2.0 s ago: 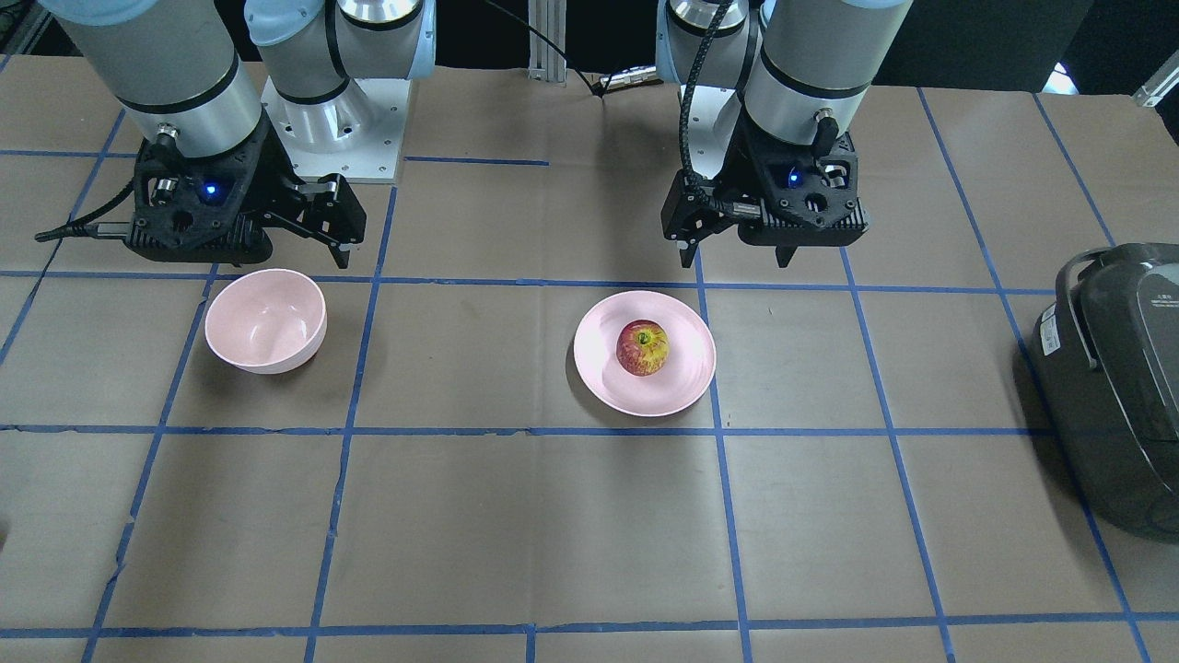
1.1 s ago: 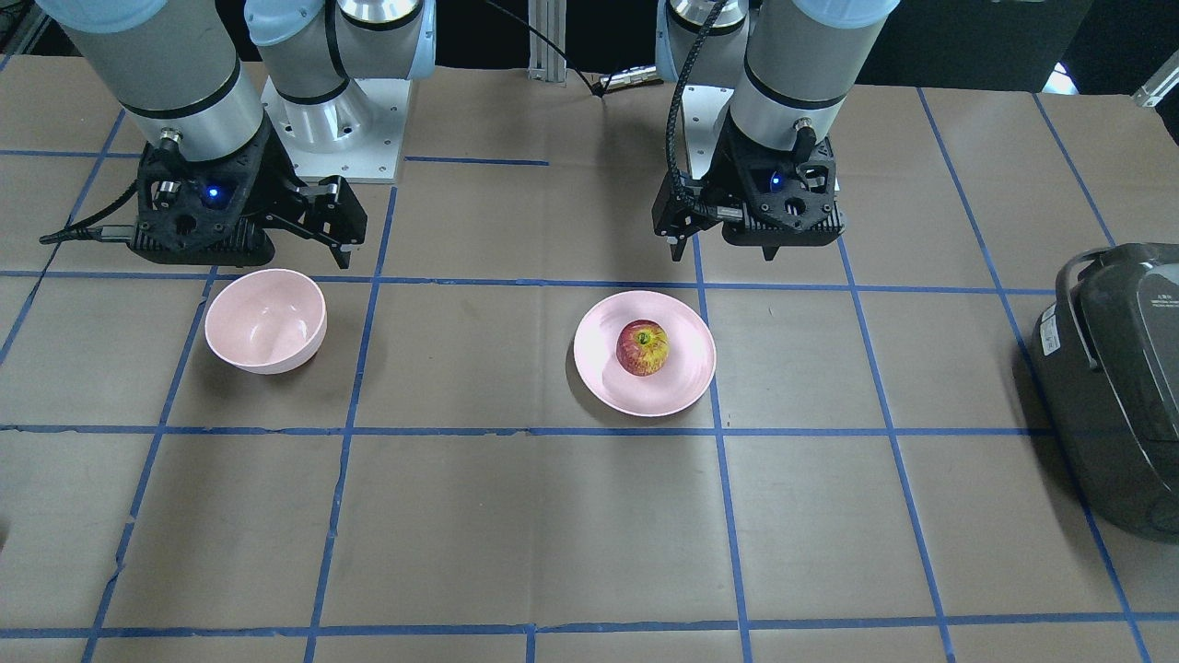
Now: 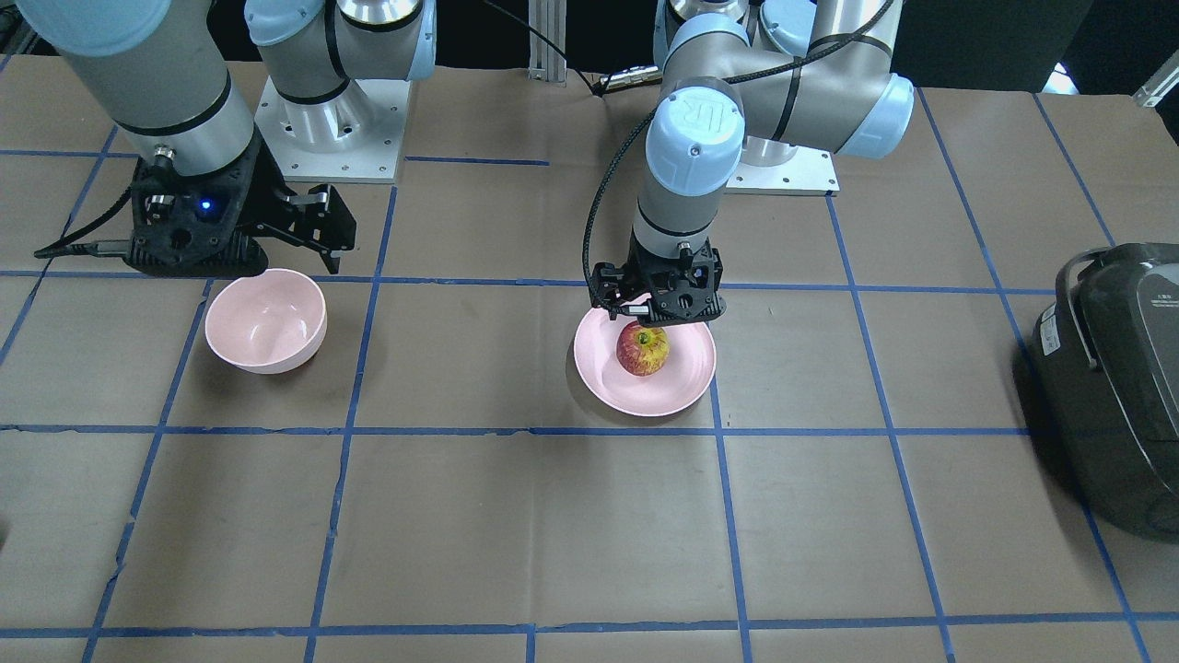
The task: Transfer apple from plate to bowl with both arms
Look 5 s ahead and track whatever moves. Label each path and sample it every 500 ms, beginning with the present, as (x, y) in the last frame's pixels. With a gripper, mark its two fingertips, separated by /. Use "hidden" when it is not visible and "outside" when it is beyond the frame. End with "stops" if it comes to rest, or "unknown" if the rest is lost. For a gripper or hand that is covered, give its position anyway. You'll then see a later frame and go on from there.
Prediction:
red-yellow apple: (641, 346) (641, 346) (641, 346) (641, 346) (644, 343) (651, 335) (654, 325) (625, 305) (586, 291) (489, 315) (461, 318)
pink bowl: (265, 320) (265, 320) (265, 320) (268, 324) (295, 331) (364, 335) (426, 339) (431, 342) stops
robot's left gripper: (681, 305)/(615, 314) (676, 320)/(612, 326) (676, 334)/(612, 338) (674, 341)/(612, 345) (671, 344)/(614, 347) (670, 345)/(624, 348) (685, 315)/(634, 318) (683, 294)/(628, 298) (621, 276)/(567, 281) (517, 303)/(466, 313) (444, 319)/(395, 332)
robot's right gripper: (329, 266)/(236, 266) (249, 313)/(168, 312) (239, 346)/(169, 346) (247, 333)/(198, 334) (235, 333)/(230, 333) (323, 337)/(320, 337) (377, 335)/(374, 334) (393, 338)/(380, 337) (376, 350)/(306, 345) (269, 293)/(185, 283) (245, 273)/(156, 263)

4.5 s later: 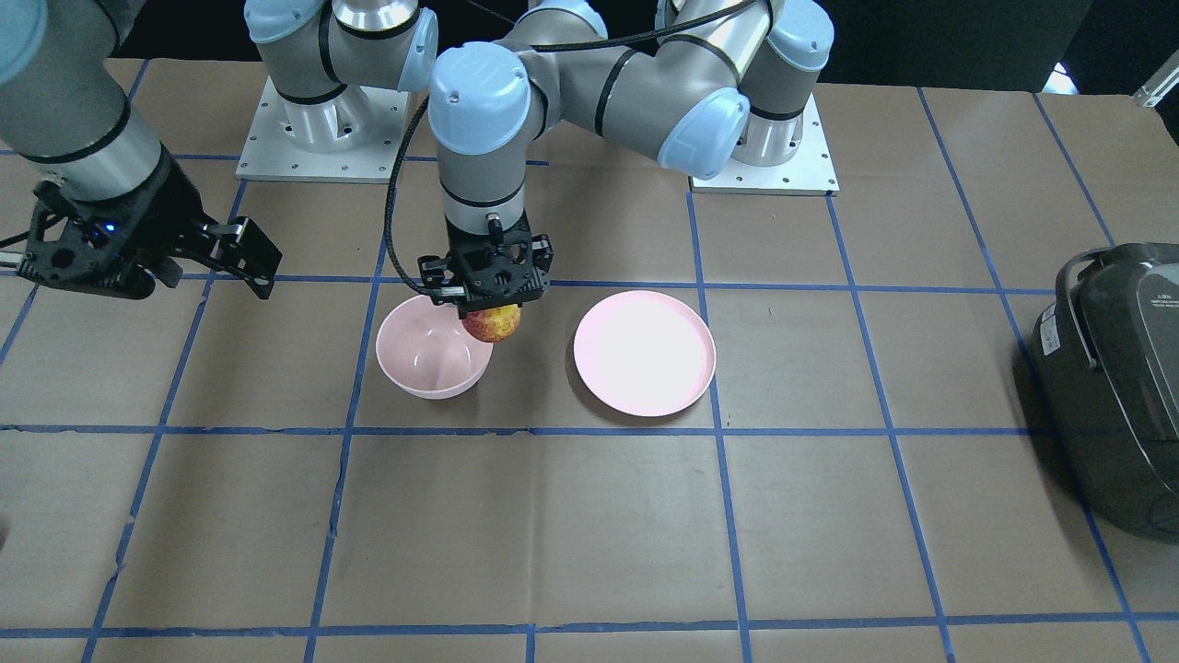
red-yellow apple: (490, 315) (462, 318) (435, 321) (424, 328) (433, 340) (438, 350) (431, 350) (433, 343) stops
robot's left gripper: (520, 302)/(469, 312) (445, 319)/(396, 332) (440, 311)/(391, 322) (444, 315)/(393, 327) (459, 306)/(390, 320) (512, 276)/(438, 288) (598, 243)/(519, 248) (700, 239)/(613, 237) (734, 242)/(648, 238) stops
robot's right gripper: (271, 295)/(187, 284) (245, 273)/(157, 263) (240, 271)/(150, 261) (238, 268)/(147, 258) (241, 268)/(151, 258) (244, 269)/(154, 259) (247, 270)/(158, 261) (247, 270)/(159, 261) (247, 270)/(159, 261) (261, 270)/(174, 262) (314, 281)/(230, 279)

